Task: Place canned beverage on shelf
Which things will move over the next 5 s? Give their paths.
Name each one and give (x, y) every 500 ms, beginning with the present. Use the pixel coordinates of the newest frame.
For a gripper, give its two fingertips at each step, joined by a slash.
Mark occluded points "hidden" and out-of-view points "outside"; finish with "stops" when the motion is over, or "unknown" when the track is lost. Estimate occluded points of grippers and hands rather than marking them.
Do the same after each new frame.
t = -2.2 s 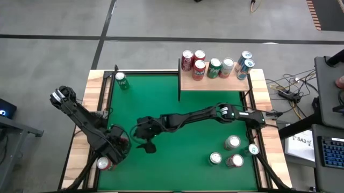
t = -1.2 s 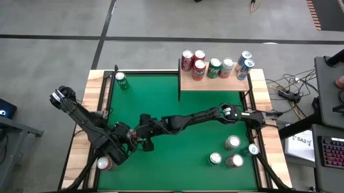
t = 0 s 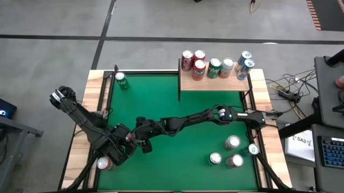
red cola can: (131, 138) (132, 138) (134, 136) (136, 134) (135, 133) (134, 133) (137, 132) (153, 129) (169, 119) (188, 95) (194, 87)
robot's left gripper: (126, 134)/(134, 140) (127, 132)/(136, 140) (125, 132)/(135, 141) (125, 132)/(133, 143) (117, 131)/(124, 143) (118, 130)/(126, 142) (123, 133)/(130, 145) (134, 135)/(140, 149) (146, 132)/(151, 147) (155, 119)/(159, 134) (166, 113)/(166, 128)
robot's right gripper: (132, 142)/(130, 132) (132, 141)/(131, 131) (133, 141)/(132, 131) (140, 139)/(140, 129) (134, 138)/(134, 126) (130, 136)/(130, 124) (133, 135)/(133, 125) (150, 132)/(148, 122) (167, 123)/(168, 111) (184, 98)/(188, 87) (192, 86)/(198, 77)

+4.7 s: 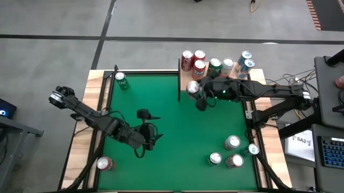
red cola can: (192, 90) (195, 84) (194, 83) (195, 80) (194, 79) (190, 80) (190, 79) (190, 79) (190, 79) (189, 79) (187, 78)
robot's left gripper: (161, 118)/(163, 133) (168, 108)/(168, 123) (161, 101)/(163, 115) (160, 99)/(163, 114) (160, 99)/(163, 113) stops
robot's right gripper: (189, 91)/(194, 81) (191, 83)/(197, 76) (190, 80)/(197, 74) (191, 78)/(198, 72) (189, 78)/(197, 73) (184, 78)/(193, 72) (185, 75)/(195, 70) (185, 73)/(194, 67) (195, 81)/(197, 79) (197, 78)/(197, 78) (193, 75)/(193, 75)

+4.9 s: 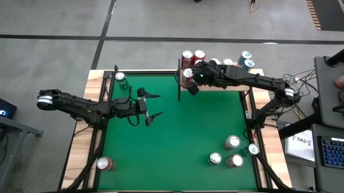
robot's right gripper: (193, 75)/(193, 75) (193, 74)/(193, 74) (191, 76)/(191, 75) (181, 70)/(181, 69) (182, 71)/(182, 71) (182, 70)/(182, 70) (182, 72)/(182, 72) (181, 74)/(181, 74) (184, 73)/(184, 73) (189, 79)/(189, 79) (191, 74)/(191, 74)

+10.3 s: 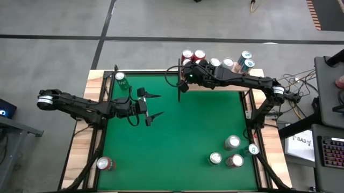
robot's right gripper: (185, 72)/(185, 72) (186, 70)/(186, 70) (185, 70)/(185, 70) (183, 78)/(183, 78) (192, 101)/(192, 101) (211, 118)/(211, 118) (225, 133)/(225, 133) (239, 136)/(240, 136) (234, 141)/(241, 137) (229, 144)/(242, 138) (227, 146)/(239, 141)

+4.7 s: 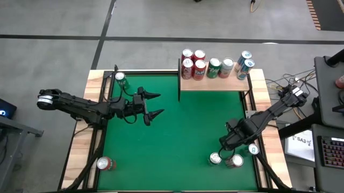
silver soda can: hidden hidden hidden (197, 120) hidden hidden hidden hidden (182, 116) (181, 112) (180, 109)
robot's left gripper: (161, 95)/(164, 109) (161, 95)/(164, 109) (161, 95)/(164, 109) (161, 95)/(164, 108) (168, 111)/(167, 127) (173, 106)/(174, 121) (183, 103)/(186, 117) (185, 105)/(188, 115) (186, 110)/(187, 122) (186, 109)/(187, 120) (185, 107)/(187, 118)
robot's right gripper: (230, 143)/(242, 137) (227, 146)/(238, 141) (227, 139)/(237, 134) (208, 122)/(216, 116) (189, 122)/(193, 112) (183, 113)/(190, 105) (182, 113)/(189, 104) (181, 114)/(190, 104) (185, 115)/(193, 100) (189, 122)/(194, 104) (181, 119)/(187, 102)

